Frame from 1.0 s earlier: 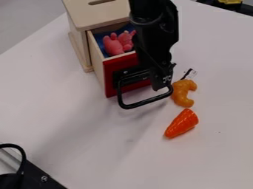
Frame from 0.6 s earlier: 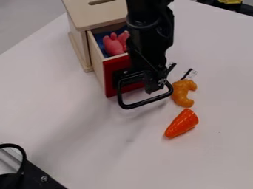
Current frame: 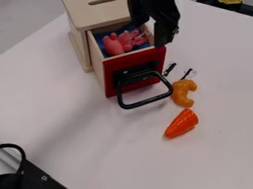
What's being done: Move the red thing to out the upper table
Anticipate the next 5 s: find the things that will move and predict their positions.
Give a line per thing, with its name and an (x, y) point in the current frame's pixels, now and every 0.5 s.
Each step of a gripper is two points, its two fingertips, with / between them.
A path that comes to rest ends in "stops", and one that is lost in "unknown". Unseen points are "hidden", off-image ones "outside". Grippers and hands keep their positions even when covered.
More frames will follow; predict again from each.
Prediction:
pink plush rabbit: (121, 43) (121, 43) (121, 43) (121, 44) (122, 45) (124, 47) (125, 46) (122, 35) (91, 33) (59, 43) (49, 79)
black robot gripper: (159, 47)/(136, 27) (155, 42)/(134, 24) (144, 46)/(123, 32) (142, 48)/(122, 35) (139, 50)/(119, 41) (133, 49)/(124, 46) (130, 47)/(125, 46) (128, 32)/(122, 30) (96, 29)/(90, 28) (63, 39)/(57, 37) (52, 75)/(46, 73)

